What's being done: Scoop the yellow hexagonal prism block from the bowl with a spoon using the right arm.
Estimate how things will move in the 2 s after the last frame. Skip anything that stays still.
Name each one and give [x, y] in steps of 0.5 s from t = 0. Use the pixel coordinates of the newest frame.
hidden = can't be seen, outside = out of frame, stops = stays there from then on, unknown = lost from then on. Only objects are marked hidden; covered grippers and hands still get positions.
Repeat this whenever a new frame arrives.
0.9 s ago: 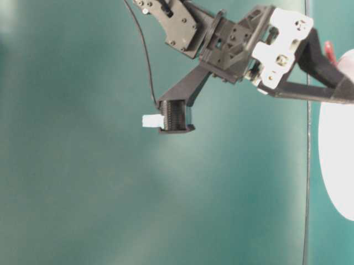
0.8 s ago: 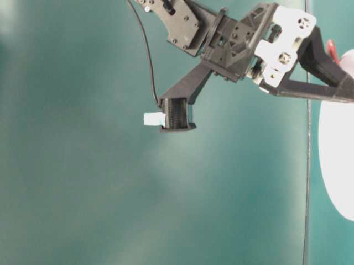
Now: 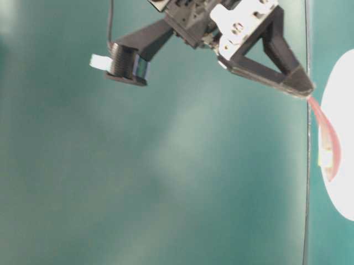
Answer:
red plastic spoon: [322, 125] [285, 127] [255, 113] [250, 108] [245, 104]
yellow hexagonal prism block: [326, 158] [283, 161] [252, 147] [247, 142] [242, 137]
robot's right gripper: [290, 85] [254, 85] [225, 67] [214, 55] [214, 55]

